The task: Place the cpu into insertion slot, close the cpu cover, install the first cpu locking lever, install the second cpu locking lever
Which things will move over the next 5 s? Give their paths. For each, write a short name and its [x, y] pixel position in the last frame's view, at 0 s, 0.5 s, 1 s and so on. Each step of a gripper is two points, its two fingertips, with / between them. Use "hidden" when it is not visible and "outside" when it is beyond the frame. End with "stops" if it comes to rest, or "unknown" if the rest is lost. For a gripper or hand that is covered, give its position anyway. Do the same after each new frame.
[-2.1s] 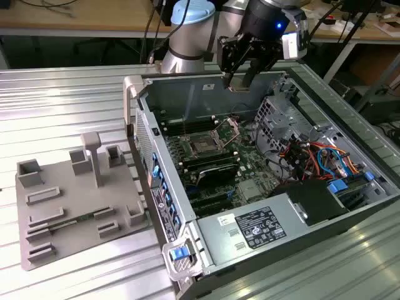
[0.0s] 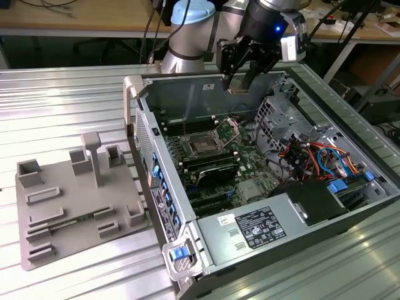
square CPU chip: [238, 91] [237, 94] [236, 97] [236, 99] [235, 100] stops
gripper: [244, 86]/[226, 87] [243, 88]/[225, 89] [241, 92]/[223, 93] [241, 94]/[223, 94] [240, 94]/[223, 95] stops

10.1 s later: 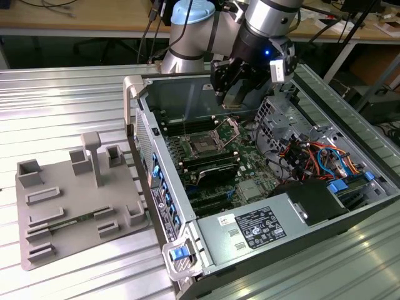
square CPU chip: [232, 106] [232, 107] [231, 107] [230, 109] [230, 110] [229, 111] [228, 114] [227, 115] [227, 115] stops
gripper: [237, 101]/[220, 102] [237, 102]/[220, 103] [237, 102]/[219, 104] [236, 104]/[219, 105] [235, 104]/[218, 106] [235, 105]/[218, 106] [233, 109]/[216, 111] [233, 110]/[216, 111] [233, 110]/[216, 111] [232, 110]/[215, 112] [230, 112]/[213, 113]

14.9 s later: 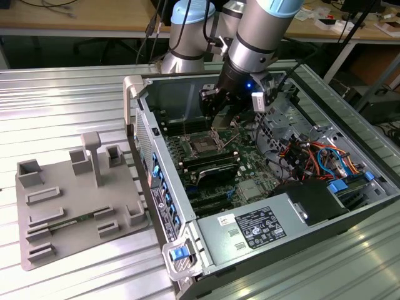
square CPU chip: [220, 128] [219, 129] [219, 130] [219, 130] [218, 131] [217, 131] [216, 132] [215, 133] [215, 134] [212, 135] [211, 135]
gripper: [226, 122]/[209, 123] [225, 123]/[209, 124] [225, 125]/[208, 127] [224, 125]/[208, 127] [223, 126]/[207, 127] [223, 126]/[206, 128] [222, 127]/[206, 128] [221, 127]/[205, 129] [221, 128]/[204, 130] [218, 129]/[202, 131] [216, 129]/[200, 131]

